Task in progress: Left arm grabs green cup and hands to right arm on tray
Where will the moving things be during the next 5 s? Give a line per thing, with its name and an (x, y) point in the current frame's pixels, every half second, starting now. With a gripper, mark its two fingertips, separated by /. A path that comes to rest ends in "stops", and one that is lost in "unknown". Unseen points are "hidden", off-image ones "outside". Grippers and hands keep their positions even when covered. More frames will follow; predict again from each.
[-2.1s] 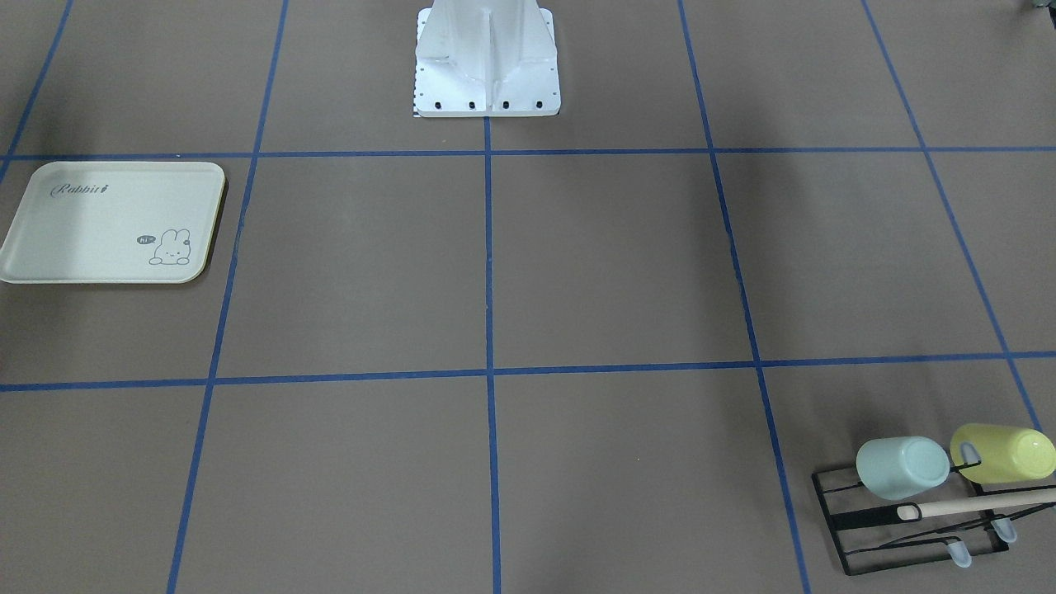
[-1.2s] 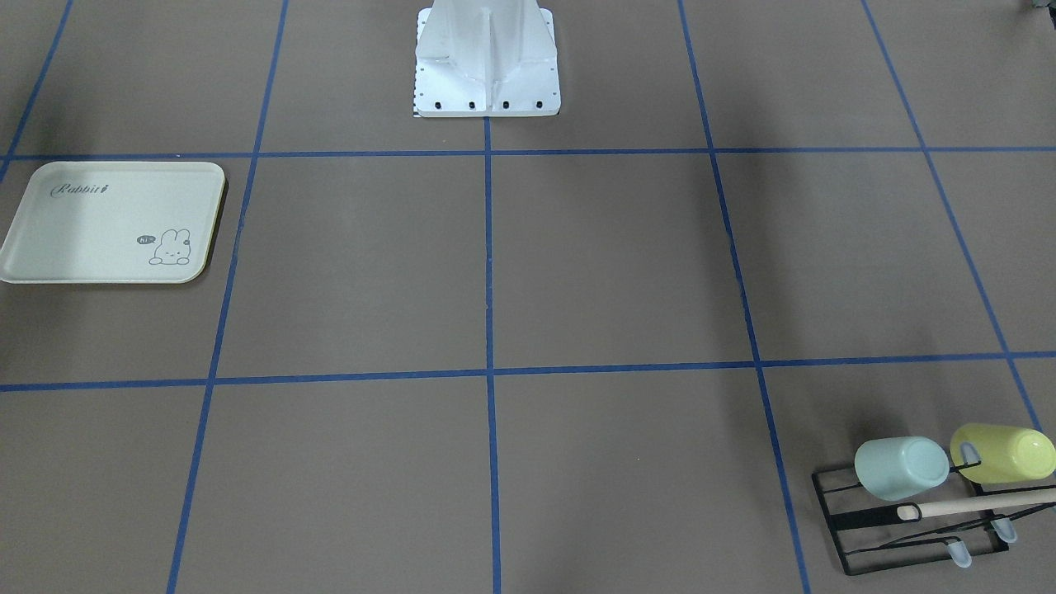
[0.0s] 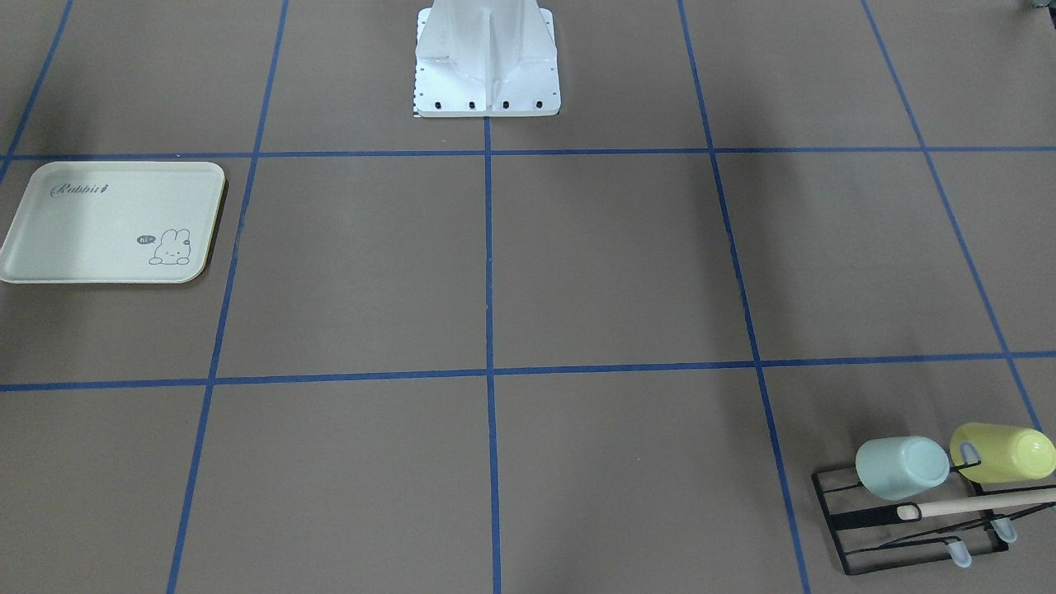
pale green cup: (903, 467) (903, 467) (903, 467) (903, 467) (903, 467) (903, 467) (903, 467) (903, 467) (903, 467) (915, 469) (927, 470)
robot's left gripper: outside outside/(1026, 215) (1009, 279)/(945, 278) (970, 352)/(899, 353) (940, 389)/(868, 391) (934, 424)/(863, 426) (940, 436)/(869, 439) (943, 446)/(871, 449) (943, 454)/(871, 458) (942, 458)/(872, 462) (940, 462)/(879, 466)

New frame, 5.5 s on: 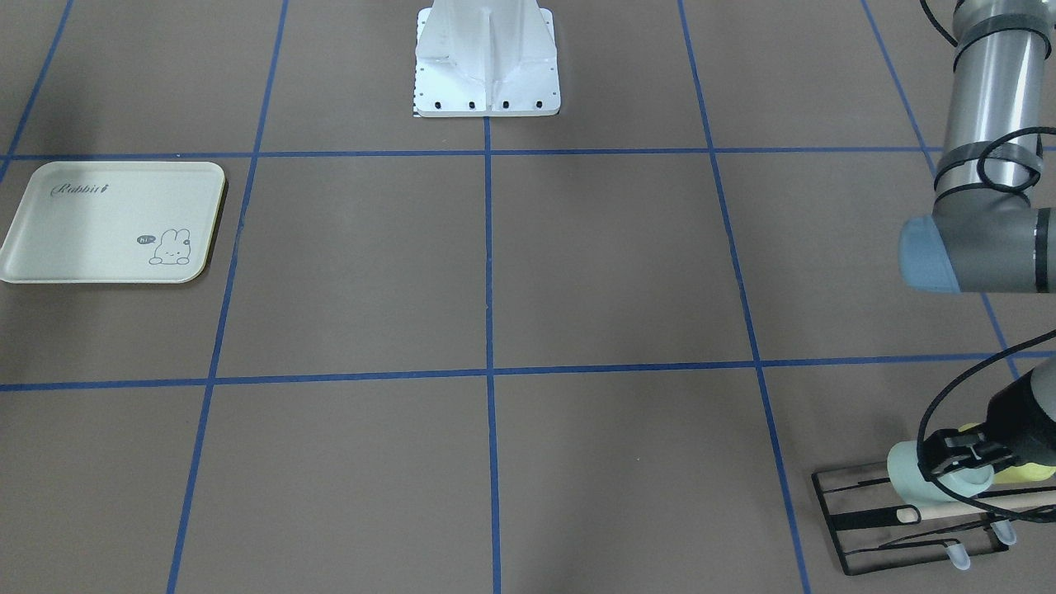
pale green cup: (939, 472) (918, 406) (886, 341) (729, 275) (573, 210) (555, 189) (553, 173) (555, 136) (561, 72) (559, 34) (548, 19)
robot's left gripper: (978, 467)/(926, 472) (1001, 416)/(945, 424) (934, 327)/(883, 338) (718, 228)/(676, 241) (596, 191)/(562, 204) (573, 181)/(544, 196) (558, 157)/(537, 169) (589, 148)/(591, 160) (581, 84)/(590, 99) (575, 5)/(585, 26) outside/(578, 2)
robot's right gripper: outside outside outside outside (98, 210)/(54, 226) (200, 166)/(164, 194) (282, 134)/(248, 167) (335, 107)/(304, 145) (406, 67)/(391, 113) (454, 18)/(442, 71) outside/(457, 58)

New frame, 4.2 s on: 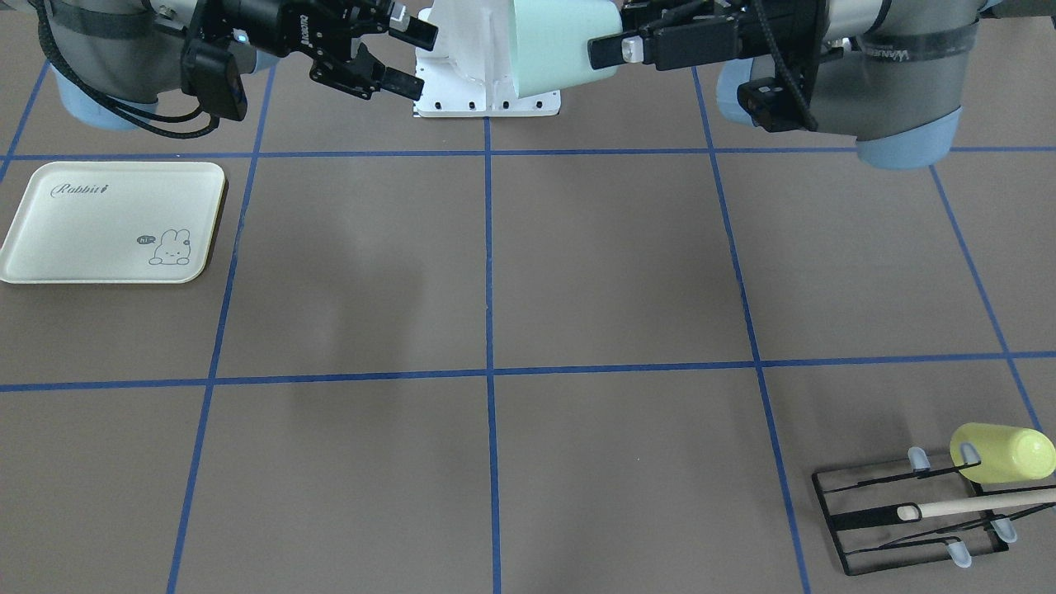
pale green cup: (564, 41) (553, 27) (543, 12) (528, 1) (504, 0) (488, 2) (473, 5) (457, 8) (354, 75) (239, 150) (134, 216)
robot's left gripper: (577, 42)/(587, 59) outside/(585, 7) outside/(568, 3) outside outside outside/(527, 2) outside/(538, 9) outside/(566, 27) (621, 48)/(630, 68) (685, 124)/(679, 137) (801, 184)/(799, 190)
robot's right gripper: (433, 44)/(421, 93) (458, 6)/(449, 63) outside/(465, 50) outside/(479, 37) outside/(488, 27) (494, 1)/(494, 6) outside/(493, 3) (457, 20)/(456, 24) (349, 102)/(349, 105) (221, 186)/(220, 188) (118, 224)/(116, 225)

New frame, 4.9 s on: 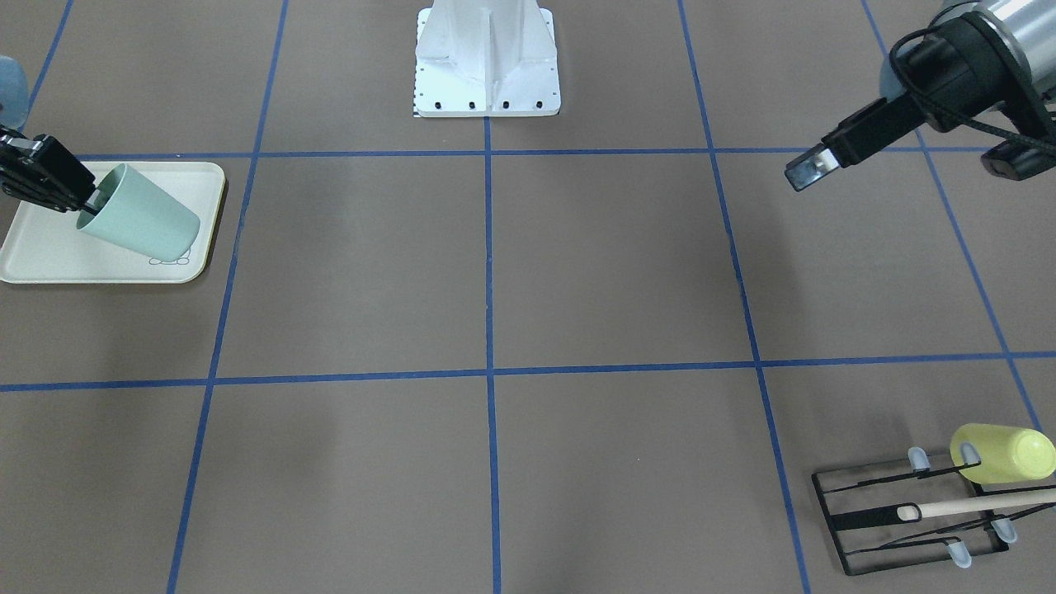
pale green cup: (140, 214) (94, 222) (80, 216) stops
robot's left gripper: (787, 178)/(785, 184) (840, 208)/(833, 216) (848, 214)/(841, 225) (850, 214)/(843, 225) (850, 214)/(843, 225) (850, 213)/(843, 224) (860, 218)/(850, 226) (948, 234)/(926, 232) outside/(1030, 243) outside outside
robot's right gripper: (129, 221)/(127, 222) (71, 224)/(70, 225) (58, 222)/(55, 222) (65, 212)/(62, 212) (63, 210)/(59, 211) (72, 204)/(46, 206) (44, 187)/outside outside outside outside outside

